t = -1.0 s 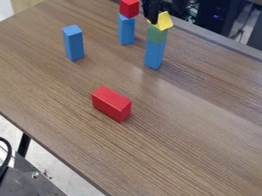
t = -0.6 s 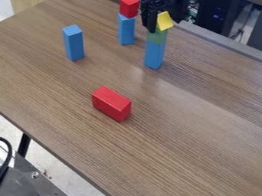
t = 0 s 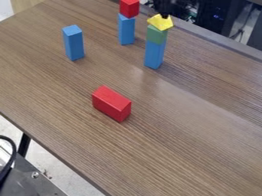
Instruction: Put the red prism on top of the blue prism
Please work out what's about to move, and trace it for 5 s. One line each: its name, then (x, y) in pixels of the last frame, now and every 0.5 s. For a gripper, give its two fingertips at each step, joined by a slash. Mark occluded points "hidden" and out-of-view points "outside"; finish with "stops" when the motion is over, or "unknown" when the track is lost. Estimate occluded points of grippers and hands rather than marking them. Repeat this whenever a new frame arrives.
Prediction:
red rectangular prism: (111, 104) (111, 104) (111, 104) (112, 102) (114, 92) (116, 82) (104, 51) (89, 22) (75, 20) (61, 18) (59, 17)
black robot gripper: (165, 17)/(175, 2) (152, 59)/(164, 39) (129, 119)/(138, 97) (120, 117)/(129, 96) (118, 107)/(126, 90) (116, 97)/(123, 84) (106, 67)/(110, 54) (93, 38)/(96, 25) (80, 34)/(82, 22) (66, 30)/(68, 19) (64, 29)/(65, 18)

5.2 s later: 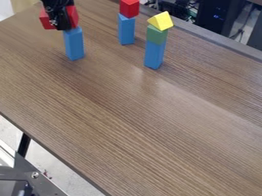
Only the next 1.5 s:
red rectangular prism: (59, 18) (62, 19) (67, 21) (70, 23)
black robot gripper: (64, 29)/(65, 18) (67, 32)/(69, 20) (72, 33)/(73, 21) (76, 34)/(77, 19)

